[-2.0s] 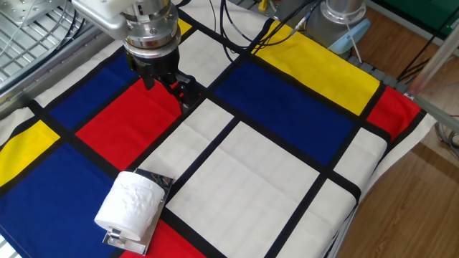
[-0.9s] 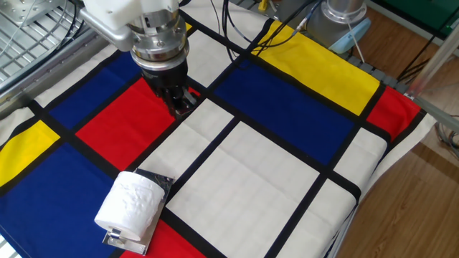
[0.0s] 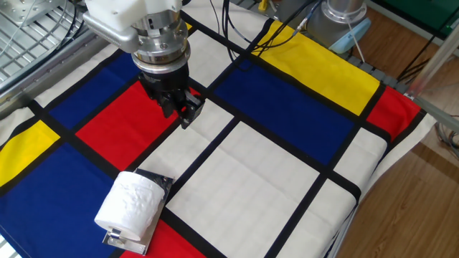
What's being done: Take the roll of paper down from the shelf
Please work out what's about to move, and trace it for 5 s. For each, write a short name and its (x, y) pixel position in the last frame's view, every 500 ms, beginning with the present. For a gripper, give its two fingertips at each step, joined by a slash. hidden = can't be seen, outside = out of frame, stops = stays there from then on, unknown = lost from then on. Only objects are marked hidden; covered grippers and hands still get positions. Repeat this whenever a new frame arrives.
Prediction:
black two-finger gripper: (166, 117)/(184, 128) (176, 120)/(189, 127) (176, 122)/(191, 130) (177, 120)/(194, 129) (176, 116)/(194, 125) (166, 120)/(187, 129) (152, 127)/(175, 136) (141, 137)/(166, 147) (131, 147)/(158, 158) (123, 161)/(152, 172) (119, 169)/(149, 179)

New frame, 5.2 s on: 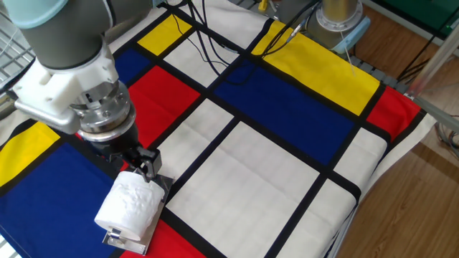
black two-finger gripper: (118, 170)/(148, 181) (113, 178)/(145, 189) (107, 180)/(146, 193) (105, 180)/(146, 193) (103, 178)/(144, 192) (100, 179)/(141, 193) (99, 180)/(141, 194) (98, 187)/(140, 200) (96, 193)/(138, 207) stops

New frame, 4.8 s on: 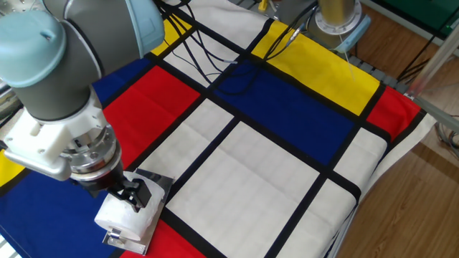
black two-finger gripper: (95, 197)/(137, 211) (96, 195)/(138, 209) (97, 192)/(138, 207) (100, 191)/(141, 205) (100, 189)/(141, 203) (106, 193)/(146, 206) (108, 196)/(147, 209) (108, 196)/(146, 209) (112, 197)/(141, 209) (111, 196)/(140, 209) (114, 191)/(143, 203)

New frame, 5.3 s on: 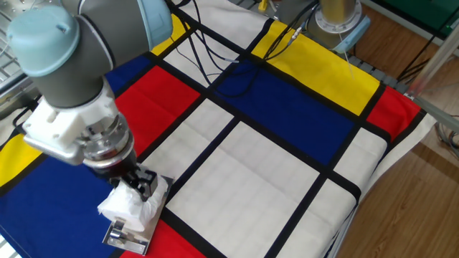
white toilet paper roll: (133, 198) (138, 190) (141, 183) (146, 173) (149, 166) (152, 158) (157, 151) (160, 148) (157, 148) (160, 151) (161, 151)
black two-finger gripper: (116, 188)/(144, 200) (120, 181)/(148, 193) (124, 174)/(151, 186) (131, 163)/(157, 175) (135, 156)/(161, 167) (138, 147)/(164, 159) (143, 139)/(167, 151) (147, 134)/(169, 148) (145, 134)/(166, 149) (141, 134)/(171, 151) (137, 130)/(170, 147)

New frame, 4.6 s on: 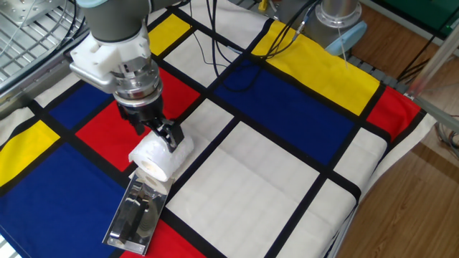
black two-finger gripper: (140, 134)/(172, 151) (136, 129)/(169, 146) (140, 130)/(160, 141) (143, 133)/(150, 138) (144, 134)/(149, 136) (146, 132)/(151, 134) (149, 130)/(154, 133) (152, 130)/(158, 133) (152, 130)/(162, 135) (140, 124)/(168, 135) (139, 124)/(166, 135)

